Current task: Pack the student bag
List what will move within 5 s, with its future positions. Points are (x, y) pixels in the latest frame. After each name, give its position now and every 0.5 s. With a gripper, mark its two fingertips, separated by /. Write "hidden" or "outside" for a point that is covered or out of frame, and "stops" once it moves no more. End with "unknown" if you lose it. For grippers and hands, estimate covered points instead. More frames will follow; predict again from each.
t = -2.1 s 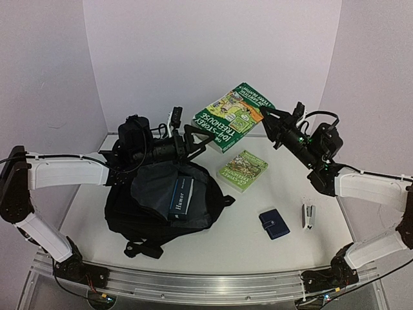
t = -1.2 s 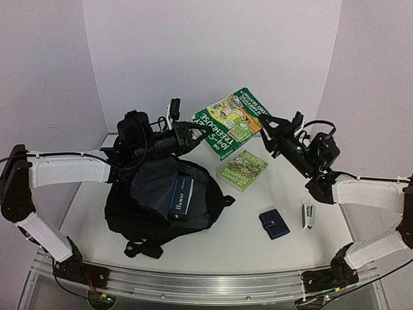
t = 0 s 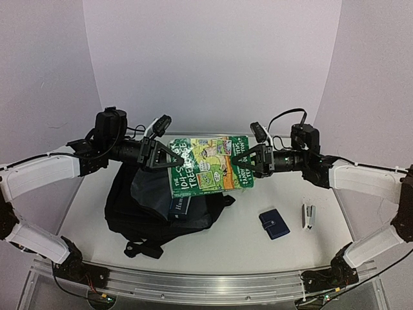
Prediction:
dark green Treehouse book: (211, 166) (211, 166) (217, 164) (225, 167) (225, 173) (220, 176) (205, 181) (191, 184) (179, 188) (159, 193) (152, 196)
black backpack: (161, 201) (161, 201) (161, 201) (161, 201) (161, 201) (159, 201) (152, 202) (149, 202) stops
blue Humor book: (168, 196) (168, 196) (168, 196) (168, 196) (168, 196) (165, 196) (158, 197) (155, 198) (154, 198) (154, 198) hidden
robot's left gripper: (183, 163)/(183, 161) (183, 163)/(183, 162) (159, 162)/(172, 152) (120, 184)/(137, 171) (132, 187)/(141, 179) (138, 183)/(139, 182) (137, 170)/(137, 170) (138, 170)/(138, 169) (142, 160)/(142, 160) stops
robot's right gripper: (233, 161)/(235, 166) (232, 160)/(231, 162) (238, 155)/(238, 157) (243, 166)/(245, 169) (243, 169)/(246, 172) (238, 171)/(240, 174) (224, 176)/(227, 179) (207, 181)/(210, 184) (195, 183)/(197, 186) (169, 188)/(172, 190) (171, 187)/(184, 191)

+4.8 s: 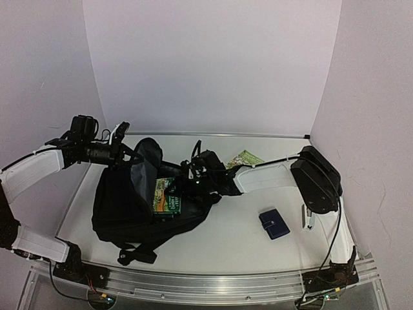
dark green Treehouse book: (152, 196) (152, 196) (152, 197) (137, 197) (134, 198) (131, 198) stops
robot's left gripper: (143, 159)/(143, 159) (142, 159)/(142, 159) (142, 159)/(142, 159) (142, 159)/(142, 159) (141, 162)/(141, 161) (123, 188)/(123, 188) (112, 199)/(120, 191) (99, 188)/(117, 173) (98, 186)/(117, 171) (108, 173)/(123, 157) (143, 169)/(158, 154)
robot's right gripper: (166, 192)/(176, 196) (176, 182)/(186, 185) (174, 196)/(182, 198) (159, 198)/(165, 199) (159, 199)/(169, 200) (197, 161)/(217, 161) (222, 186)/(240, 179) (226, 188)/(242, 178) (231, 182)/(241, 175) (233, 175)/(234, 175) (236, 174)/(237, 174)

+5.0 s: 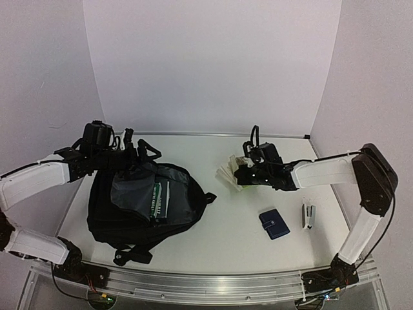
light green Treehouse book: (240, 172) (233, 176) (227, 179) (220, 183) (218, 186) (216, 187) (208, 178) (202, 162) (200, 163) stops
robot's left gripper: (146, 169)/(161, 155) (189, 177)/(204, 164) (205, 178)/(219, 165) (207, 180)/(221, 167) (206, 184)/(213, 179) (207, 185)/(211, 182) (193, 171)/(196, 168) (185, 158)/(185, 156) (182, 164)/(182, 161) (182, 163)/(182, 161) (176, 161)/(182, 154)
robot's right gripper: (237, 174)/(237, 174) (237, 170)/(237, 170) (227, 172)/(228, 173) (210, 181)/(210, 181) (200, 187)/(204, 187) (195, 186)/(210, 187) (228, 149)/(244, 154) (244, 158)/(249, 163) (233, 167)/(234, 172) (220, 165)/(220, 169) (221, 162)/(221, 163)

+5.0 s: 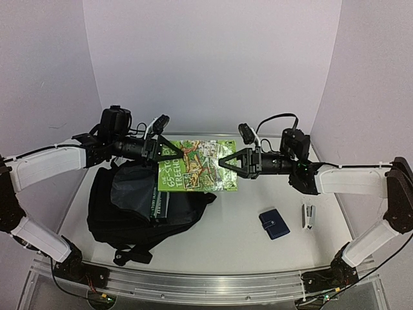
dark green Treehouse book: (130, 198) (130, 198) (130, 198) (128, 199) (124, 199) (123, 199) hidden hidden hidden hidden (121, 200)
light green Treehouse book: (197, 166) (222, 168) (223, 169) (209, 171) (191, 174) (169, 182) (144, 191) (133, 196) (134, 198) (130, 198) (120, 199)
black backpack: (144, 204) (144, 204) (144, 204) (141, 204) (137, 203) (135, 202) stops
blue Humor book: (149, 199) (149, 199) (149, 199) (146, 199) (143, 199) (141, 199) hidden hidden hidden hidden (139, 199)
robot's left gripper: (179, 161)/(183, 155) (115, 176)/(128, 159) (109, 195)/(120, 179) (117, 192)/(121, 186) (116, 163)/(116, 163) (117, 162)/(117, 161) (118, 159)/(118, 158) (119, 155)/(119, 154) stops
robot's right gripper: (220, 162)/(221, 164) (239, 164)/(241, 166) (239, 167)/(241, 169) (238, 165)/(240, 167) (217, 167)/(219, 171) (187, 182)/(189, 185) (163, 186)/(166, 189) (146, 195)/(154, 199) (156, 185)/(167, 189) (154, 192)/(162, 194) (136, 196)/(143, 198)

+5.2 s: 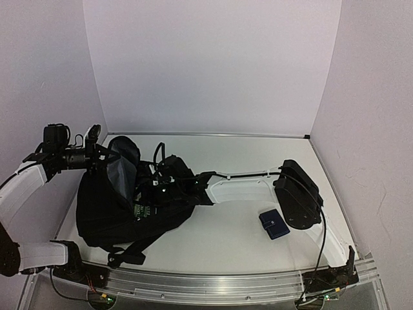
black backpack: (130, 201) (130, 201) (131, 202) (146, 206) (159, 208) (165, 209) stops
robot's left gripper: (120, 156)/(120, 156) (121, 157)/(121, 157) (128, 161)/(128, 161) (157, 175)/(157, 174) (181, 187)/(192, 183) (128, 164)/(144, 153) (120, 173)/(139, 164) (126, 175)/(137, 171) (131, 174)/(133, 173) stops
robot's right gripper: (132, 200)/(141, 202) (156, 174)/(176, 173) (177, 188)/(189, 185) (201, 193)/(202, 193) (230, 195)/(235, 197) (235, 166)/(249, 172) (194, 158)/(204, 166) (177, 164)/(183, 172) (176, 167)/(180, 175) (175, 168)/(179, 174) (176, 171)/(176, 171)

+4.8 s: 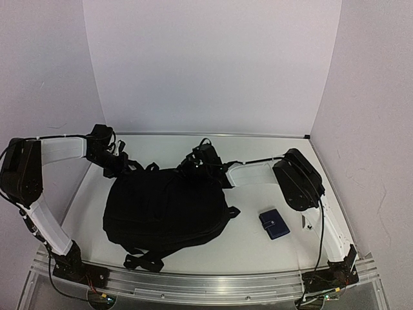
robot's left gripper: (132, 174)/(132, 174) (131, 173)/(132, 172) (134, 173)/(135, 173) (127, 173)/(128, 173) (125, 172)/(125, 172) (121, 173)/(122, 172) (118, 173)/(122, 172) (139, 156)/(158, 149) (186, 170)/(202, 158) (200, 180)/(209, 173) (206, 179)/(206, 179)
robot's right gripper: (176, 172)/(176, 172) (179, 167)/(179, 167) (183, 172)/(183, 172) (194, 169)/(194, 169) (198, 174)/(198, 174) (210, 185)/(210, 185) (213, 192)/(213, 192) (215, 193)/(215, 193) (215, 194)/(215, 194) stops

